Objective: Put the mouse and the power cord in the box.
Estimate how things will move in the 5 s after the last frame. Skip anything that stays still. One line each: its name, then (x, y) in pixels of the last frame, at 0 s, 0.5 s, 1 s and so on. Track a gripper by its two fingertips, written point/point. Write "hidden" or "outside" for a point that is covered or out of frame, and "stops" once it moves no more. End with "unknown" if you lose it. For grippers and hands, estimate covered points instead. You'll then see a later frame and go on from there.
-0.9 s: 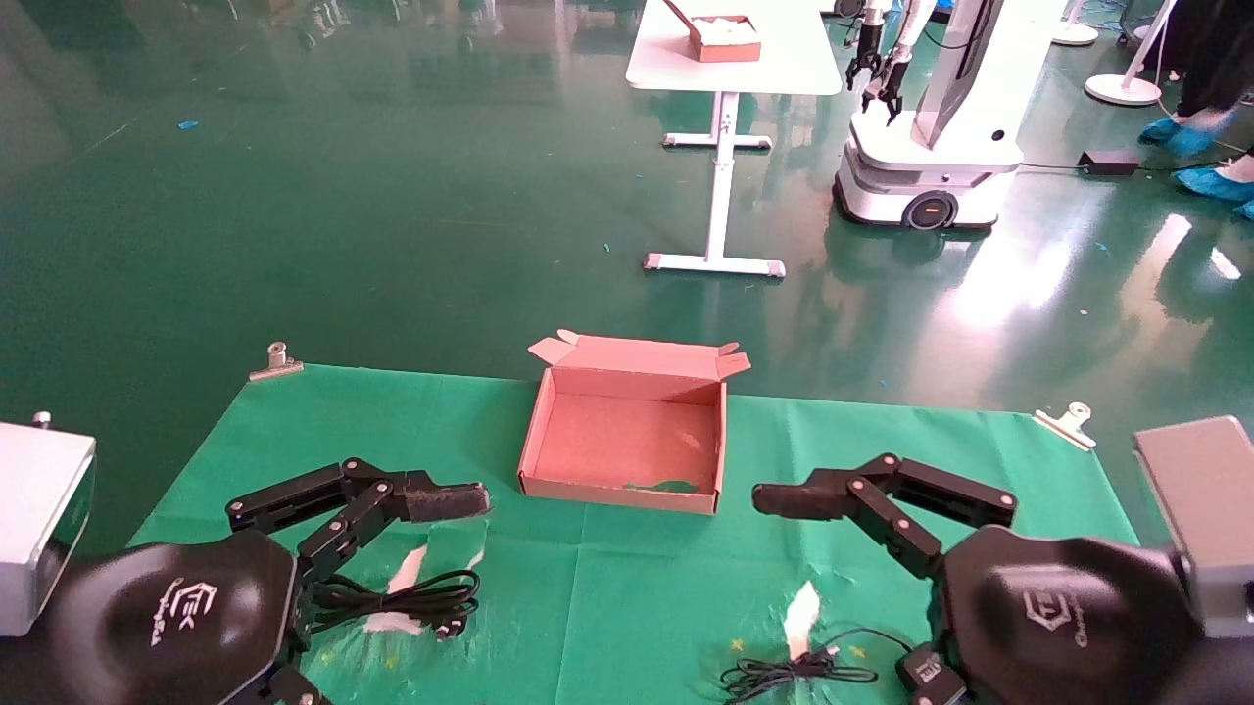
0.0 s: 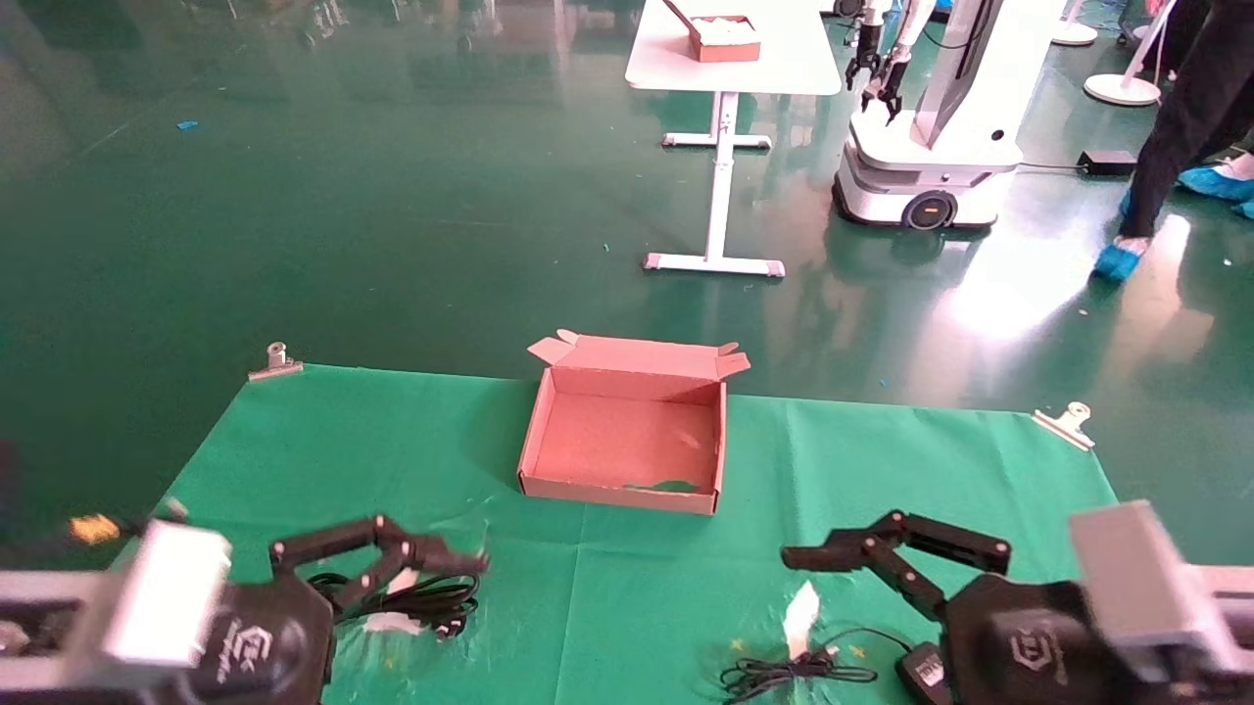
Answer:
black wired mouse: (931, 680) (931, 680) (931, 680) (931, 680) (931, 680) (931, 680) (854, 510) (778, 341) (698, 352) (659, 348) (631, 358)
bundled black power cord: (392, 601) (392, 601) (392, 601) (393, 603) (394, 604) (396, 605) (438, 461) (480, 317) (452, 285) (466, 308) (496, 335)
robot's left gripper: outside/(479, 574) (416, 635)/(426, 545) (381, 622)/(393, 544) (366, 634)/(381, 557) (373, 625)/(385, 564) (382, 609)/(387, 579) (403, 570)/(403, 558) (481, 321)/(476, 314) (465, 251)/(459, 245) (473, 323)/(468, 316) (501, 323)/(496, 316)
robot's right gripper: outside/(811, 590) (852, 696)/(840, 597) (865, 703)/(841, 613) outside/(848, 623) (863, 696)/(845, 632) (852, 677)/(845, 650) (859, 604)/(858, 597) (817, 352)/(818, 348) (709, 361)/(710, 358) (675, 320)/(676, 317) (656, 305)/(657, 301)

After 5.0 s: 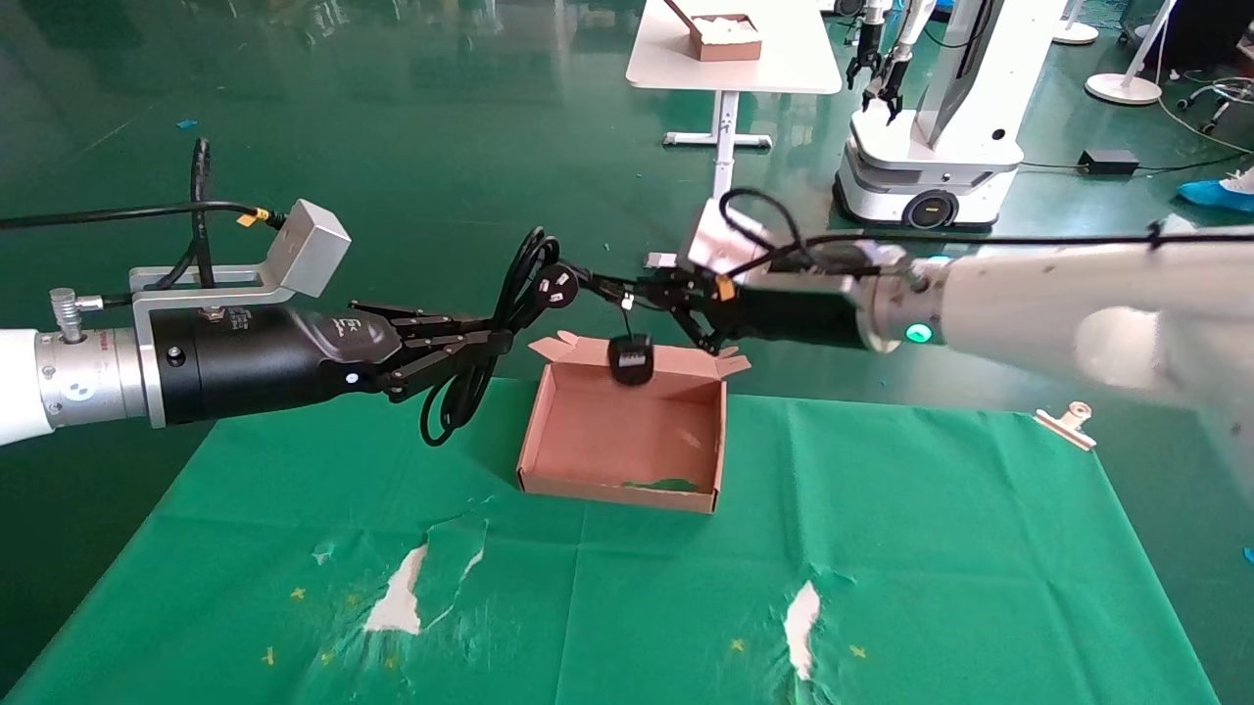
black wired mouse: (631, 358) (645, 427) (658, 448) (671, 444) stops
bundled black power cord: (496, 335) (507, 347) (472, 431) (585, 438) (650, 444) (639, 455) (629, 466) stops
robot's left gripper: (501, 323)/(496, 316) (509, 341)/(504, 333) (485, 411)/(481, 403) (536, 467)/(532, 458) (618, 415)/(617, 405) (631, 418)/(631, 405) (629, 429)/(624, 392) (613, 443)/(592, 375) (575, 476)/(546, 382) (515, 586)/(499, 449) outside/(475, 524)
robot's right gripper: (656, 305)/(657, 301) (666, 367)/(667, 364) (660, 383)/(662, 379) (649, 348)/(657, 324) (655, 403)/(652, 327) (669, 436)/(659, 330) (672, 451)/(669, 340) (690, 495)/(696, 377) (720, 559)/(729, 428) (760, 666)/(763, 506) outside/(781, 574)

